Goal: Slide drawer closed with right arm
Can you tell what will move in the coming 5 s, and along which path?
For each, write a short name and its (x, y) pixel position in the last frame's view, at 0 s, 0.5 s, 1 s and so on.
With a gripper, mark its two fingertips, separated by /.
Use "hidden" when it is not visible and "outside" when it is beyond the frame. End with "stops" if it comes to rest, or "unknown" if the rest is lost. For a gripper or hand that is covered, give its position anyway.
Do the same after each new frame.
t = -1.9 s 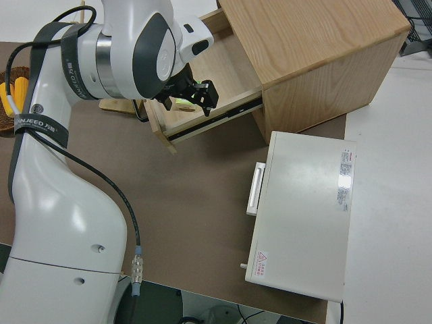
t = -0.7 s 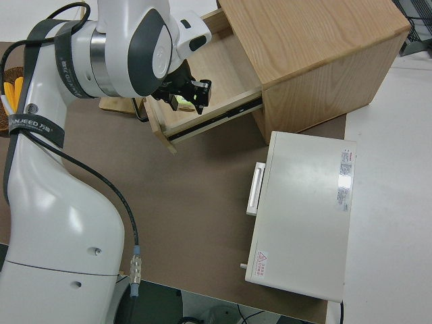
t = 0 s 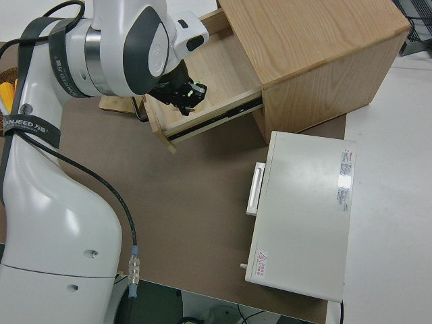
wooden drawer with black handle: (194, 80) (194, 80) (194, 80) (194, 80) (194, 80) (194, 80) (201, 77) (214, 71) (226, 65) (241, 59) (254, 53)
small green carton: (188, 95) (188, 95) (188, 95) (188, 95) (188, 95) (188, 95) (195, 92) (209, 86) (222, 80) (237, 74) (250, 68)
black robot gripper: (184, 115)/(187, 115) (159, 117)/(162, 117) (134, 118)/(138, 119) (119, 119)/(122, 120) (122, 117)/(125, 118) (124, 115)/(128, 115) (133, 111)/(137, 111) (147, 105)/(151, 104) (162, 98)/(165, 98) (178, 93)/(181, 93) (193, 90)/(197, 89)

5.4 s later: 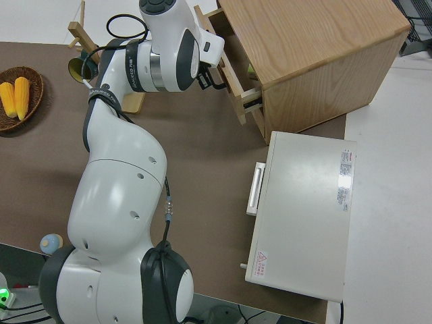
wooden drawer with black handle: (263, 49) (269, 46) (276, 43) (281, 41) stops
black robot gripper: (204, 88)/(207, 88) (213, 89)/(216, 88) (222, 89)/(226, 88) (230, 89)/(233, 89) (231, 90)/(234, 89) (232, 91)/(235, 90) (220, 90)/(223, 89) (204, 94)/(207, 94) (187, 105)/(191, 106) (172, 116)/(176, 117) (176, 118)/(189, 119)

